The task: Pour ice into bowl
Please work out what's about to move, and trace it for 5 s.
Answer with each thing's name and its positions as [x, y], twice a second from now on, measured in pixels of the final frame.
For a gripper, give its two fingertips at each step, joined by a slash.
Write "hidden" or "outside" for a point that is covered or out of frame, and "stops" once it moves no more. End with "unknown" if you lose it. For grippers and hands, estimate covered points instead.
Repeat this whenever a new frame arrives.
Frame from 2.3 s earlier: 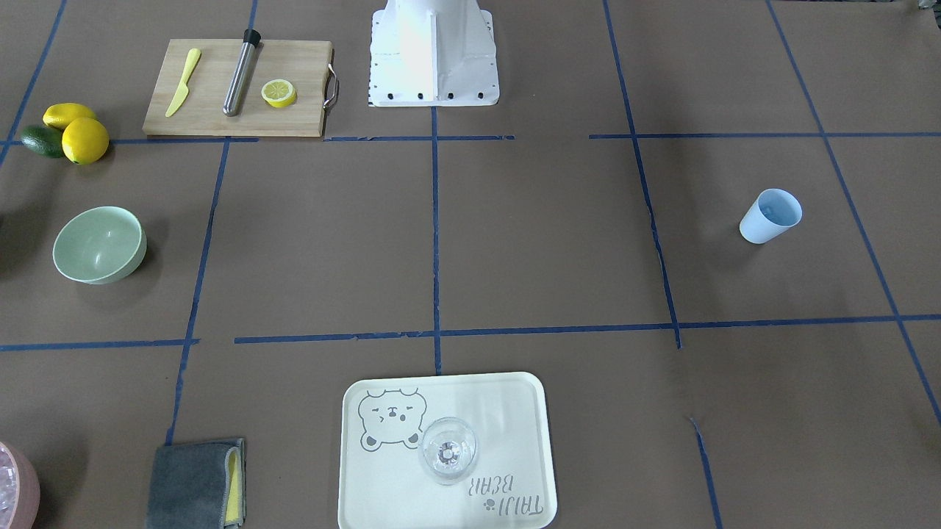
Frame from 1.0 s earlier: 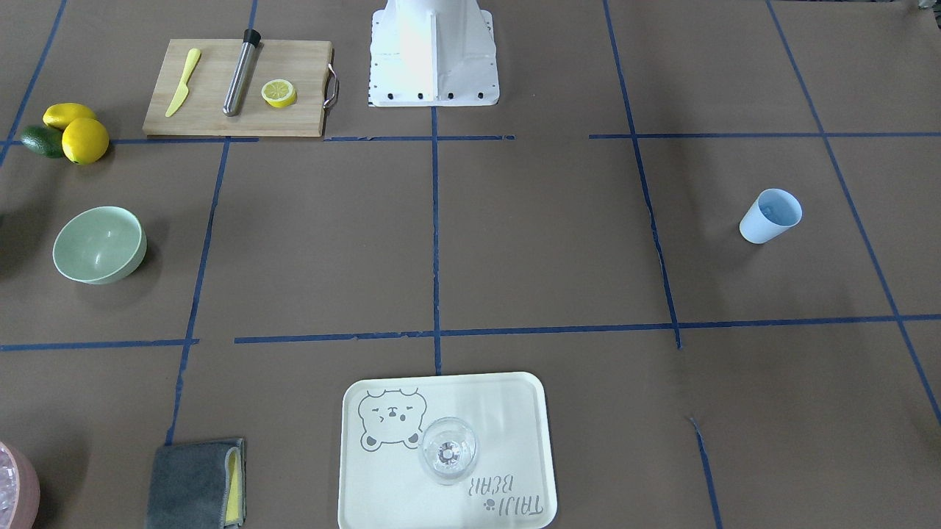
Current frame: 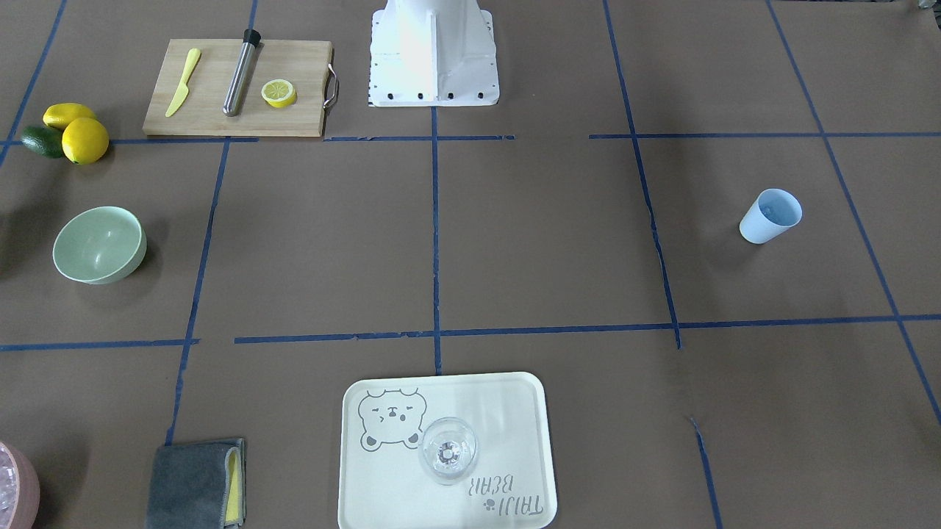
green bowl: [100, 245] [100, 245] [100, 245] [103, 241] [108, 233] [177, 227] [253, 222] [328, 218] [392, 222] [456, 227] [492, 230]
robot's right gripper: outside outside [70, 253]/[20, 261] [63, 245]/[31, 249] [56, 247]/[53, 247] [100, 243]/[97, 244] [197, 244]/[194, 245] [309, 227]/[307, 228] [417, 232]/[414, 232] [457, 235]/[454, 235] [457, 234]/[454, 234]

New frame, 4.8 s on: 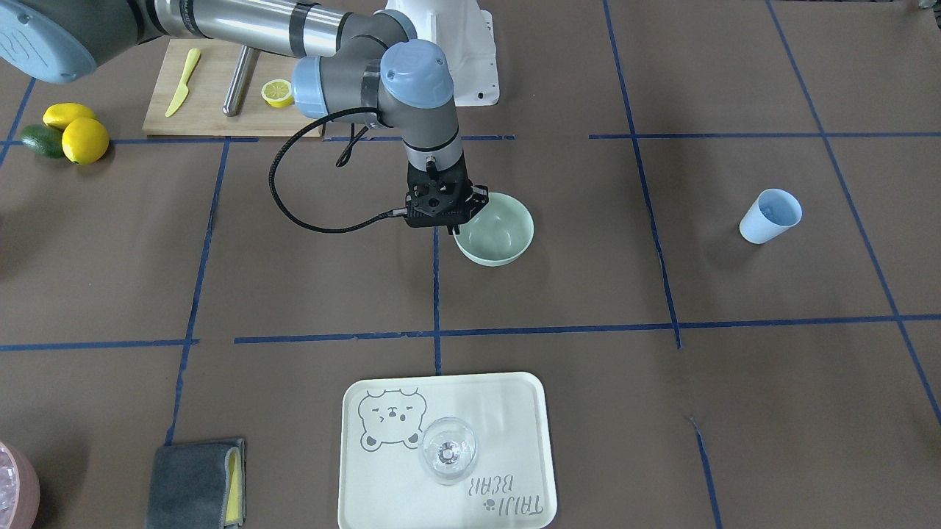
robot's left gripper: outside outside outside outside outside outside outside outside/[916, 193] [918, 224]/[858, 210] [875, 220]/[818, 212] [848, 216]/[795, 213]
robot's right gripper: [458, 233]/[455, 234] [458, 236]/[447, 237] [464, 254]/[413, 258] [368, 297]/[304, 306] [191, 318]/[115, 335] outside outside outside outside stops

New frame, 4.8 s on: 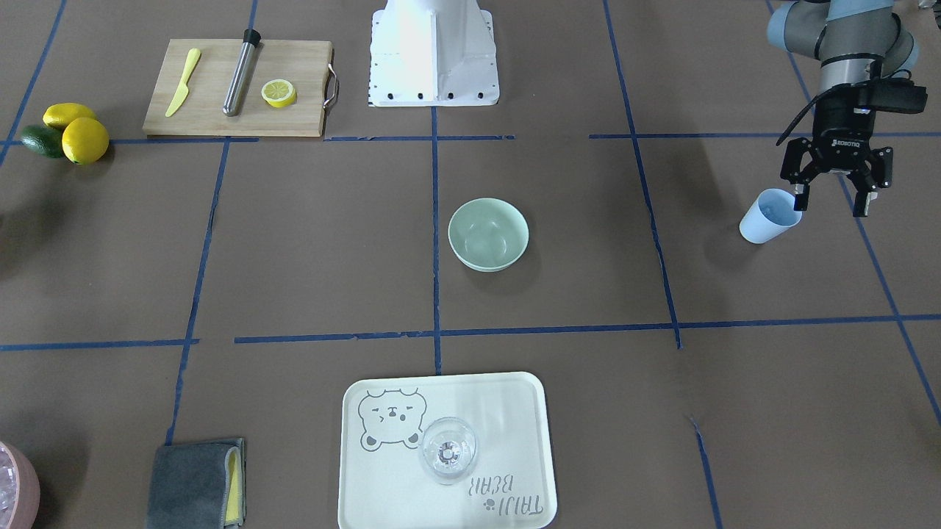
light blue cup: [770, 216] [770, 216] [770, 216] [770, 216] [770, 216] [770, 216] [770, 216] [769, 216] [766, 215] [749, 209] [708, 206]
robot's left gripper: [860, 217]/[805, 212] [835, 214]/[784, 213] [825, 211]/[775, 211] [815, 211]/[766, 210] [806, 209]/[758, 209] [800, 217]/[753, 217] [786, 226]/[739, 226] [786, 228]/[740, 229] [777, 233]/[740, 233] [766, 230]/[731, 229] [727, 225]/[689, 218]

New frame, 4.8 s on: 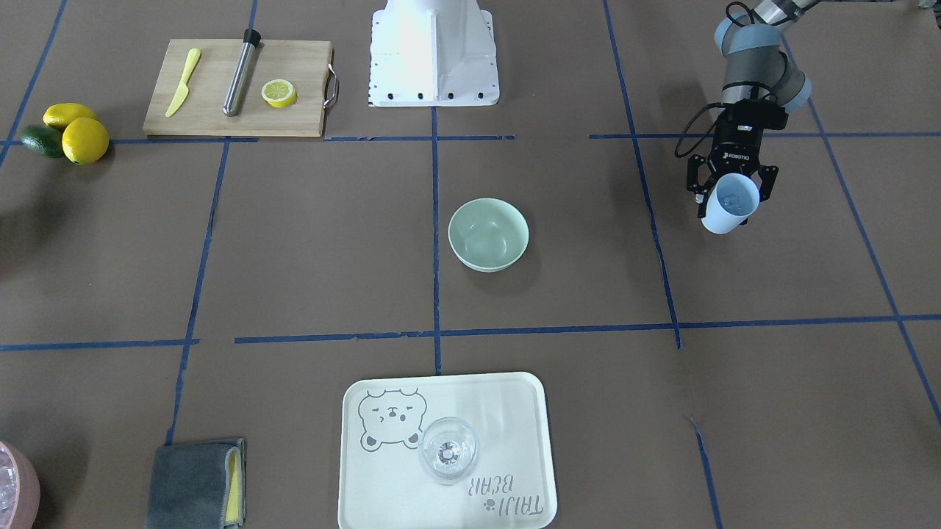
light blue cup: [731, 203] [676, 211] [622, 219] [585, 224] [564, 227] [542, 229] [542, 230] [546, 231] [548, 224] [548, 216] [549, 213]
robot's left gripper: [744, 226]/[707, 220] [695, 230]/[655, 222] [633, 247]/[595, 240] [604, 247]/[569, 246] [574, 250]/[548, 252] [557, 249]/[547, 254] [562, 253]/[561, 260] [564, 246]/[570, 256] [562, 233]/[570, 246] [564, 227]/[572, 241] [567, 223]/[572, 238]

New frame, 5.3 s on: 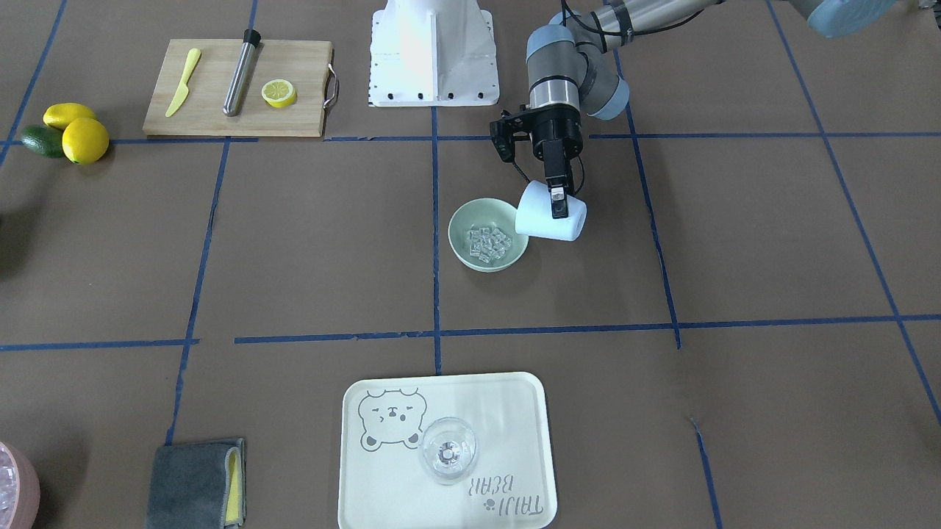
light blue cup: [550, 212] [575, 241] [636, 240] [720, 222] [787, 218] [829, 231] [810, 229] [790, 227] [772, 225] stops
robot's left gripper: [566, 224]/[566, 239] [581, 260]/[566, 265] [667, 272]/[634, 262] [736, 245]/[695, 231] [804, 241]/[765, 233] [838, 250]/[801, 248] [823, 251]/[788, 250] [794, 247]/[759, 245] [780, 244]/[746, 243] stops

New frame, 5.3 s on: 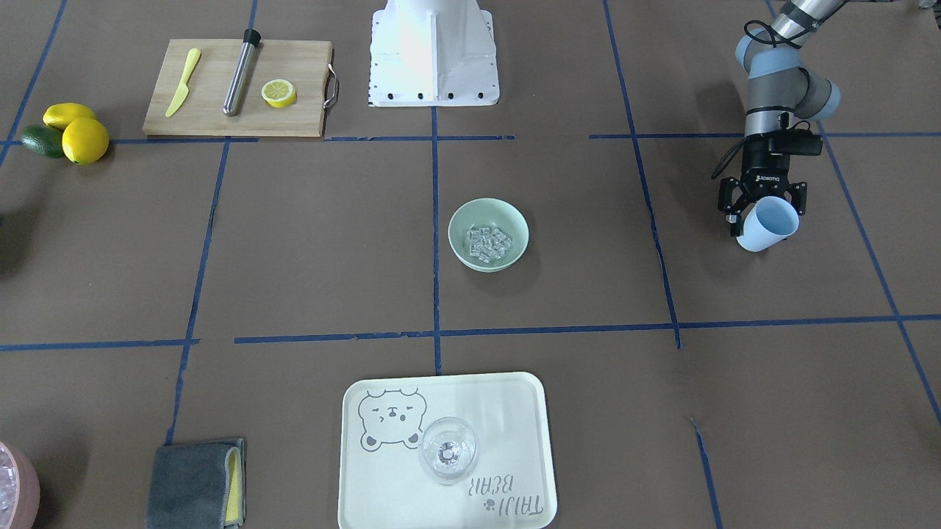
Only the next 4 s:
robot's left gripper: [776, 243]/[741, 241] [782, 237]/[735, 233] [789, 227]/[739, 222] [821, 228]/[766, 222] [893, 243]/[825, 233] outside outside outside outside
robot's right gripper: outside outside outside outside outside outside outside outside [210, 188]/[145, 208]

